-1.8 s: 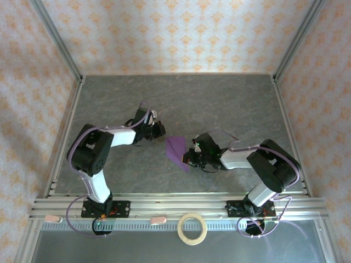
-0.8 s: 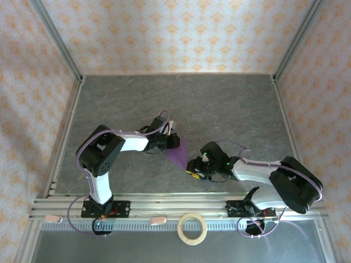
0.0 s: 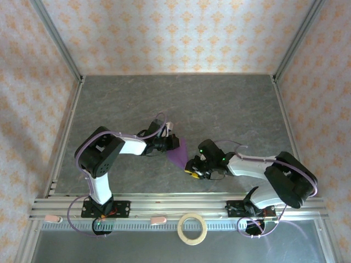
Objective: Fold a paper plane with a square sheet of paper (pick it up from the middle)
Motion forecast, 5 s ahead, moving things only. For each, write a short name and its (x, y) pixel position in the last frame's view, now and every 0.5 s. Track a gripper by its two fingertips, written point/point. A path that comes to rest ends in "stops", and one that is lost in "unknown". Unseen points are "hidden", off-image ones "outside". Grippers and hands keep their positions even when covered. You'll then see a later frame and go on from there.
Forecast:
purple folded paper: (178, 152) (177, 152) (181, 149) (188, 144) (200, 135) (198, 139) (194, 142) (192, 144) (187, 148) stops
robot's left gripper: (179, 144)/(180, 144) (179, 145)/(180, 145) (178, 145)/(179, 145) (172, 134)/(179, 132) (132, 128)/(141, 122) (125, 130)/(133, 123) (143, 137)/(149, 133) (158, 140)/(161, 138) (173, 140)/(173, 140) (177, 143)/(177, 143) (180, 137)/(180, 137)
robot's right gripper: (186, 171)/(190, 174) (183, 165)/(187, 168) (183, 164)/(184, 164) (191, 155)/(191, 155) (208, 140)/(208, 140) (185, 154)/(192, 152) (204, 142)/(204, 142) (196, 147)/(196, 147) (184, 154)/(184, 154) stops

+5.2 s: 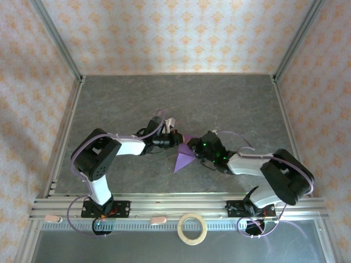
robot's left gripper: (184, 140)/(184, 140) (184, 145)/(184, 145) (184, 145)/(185, 145) (184, 145)/(184, 145) (184, 145)/(184, 145) (184, 145)/(184, 145) (184, 145)/(184, 145) (183, 144)/(185, 143) (177, 136)/(183, 137) (179, 152)/(187, 158) (178, 154)/(185, 160)
robot's right gripper: (188, 143)/(190, 146) (197, 145)/(202, 150) (192, 147)/(197, 151) (194, 147)/(199, 152) (191, 148)/(195, 151) (191, 145)/(194, 148) (191, 146)/(193, 147) (191, 146)/(191, 146) (193, 142)/(193, 142) stops

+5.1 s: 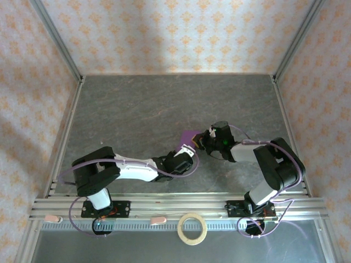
robot's left gripper: (178, 155)/(184, 160) (178, 155)/(182, 158) (179, 155)/(180, 156) (179, 155)/(179, 156) (183, 152)/(183, 152) (186, 157)/(187, 157) (184, 156)/(184, 156) (183, 156)/(183, 156) (180, 154)/(183, 156) (179, 152)/(182, 155) (180, 153)/(181, 154)
robot's right gripper: (192, 140)/(192, 140) (192, 140)/(192, 140) (192, 140)/(192, 140) (192, 138)/(193, 140) (205, 132)/(209, 136) (203, 135)/(209, 142) (197, 137)/(202, 144) (197, 141)/(197, 142) stops

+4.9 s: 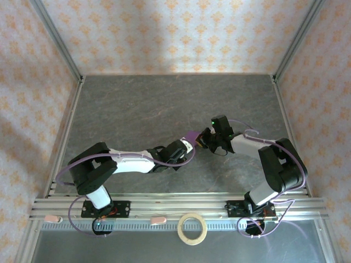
purple folded paper: (191, 142) (191, 142) (191, 141) (195, 142) (197, 144) (199, 143) stops
robot's left gripper: (180, 153)/(181, 154) (181, 154)/(181, 154) (182, 153)/(182, 154) (186, 157)/(186, 157) (188, 158)/(188, 158) (191, 157)/(191, 157) (192, 157)/(193, 157) stops
robot's right gripper: (196, 141)/(196, 141) (196, 141)/(196, 141) (211, 127)/(215, 132) (213, 130)/(217, 135) (211, 135)/(215, 139) (206, 143)/(207, 145) (199, 150)/(199, 150) (197, 143)/(197, 143) stops

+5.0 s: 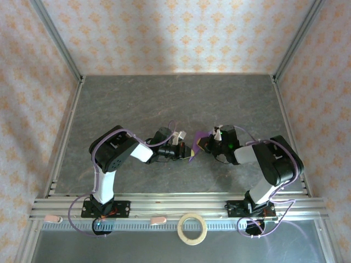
robot's left gripper: (193, 155)/(193, 155) (193, 155)/(193, 155) (191, 157)/(191, 157) (187, 158)/(190, 159) (190, 151)/(190, 151) (198, 154)/(198, 154) (196, 157)/(196, 157) (190, 163)/(190, 163) (187, 164)/(187, 164) (198, 153)/(199, 153) (189, 161)/(190, 161)

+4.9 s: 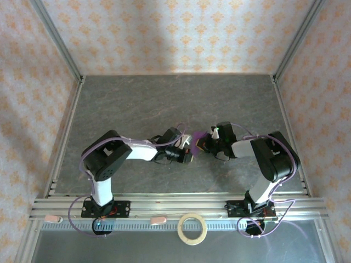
robot's left gripper: (192, 159)/(192, 159) (184, 164)/(185, 164) (197, 152)/(198, 152) (191, 155)/(191, 155) (190, 155)/(190, 155) (189, 156)/(189, 156) (189, 156)/(189, 156) (189, 156)/(189, 157) (189, 157)/(189, 157) (187, 150)/(187, 150) (197, 146)/(198, 147)
robot's right gripper: (197, 145)/(197, 145) (197, 145)/(197, 145) (197, 145)/(197, 145) (202, 139)/(202, 139) (194, 147)/(194, 147) (195, 144)/(195, 144) (195, 140)/(195, 140) (194, 142)/(194, 142) (203, 133)/(203, 133) (202, 136)/(202, 136) (201, 137)/(201, 137)

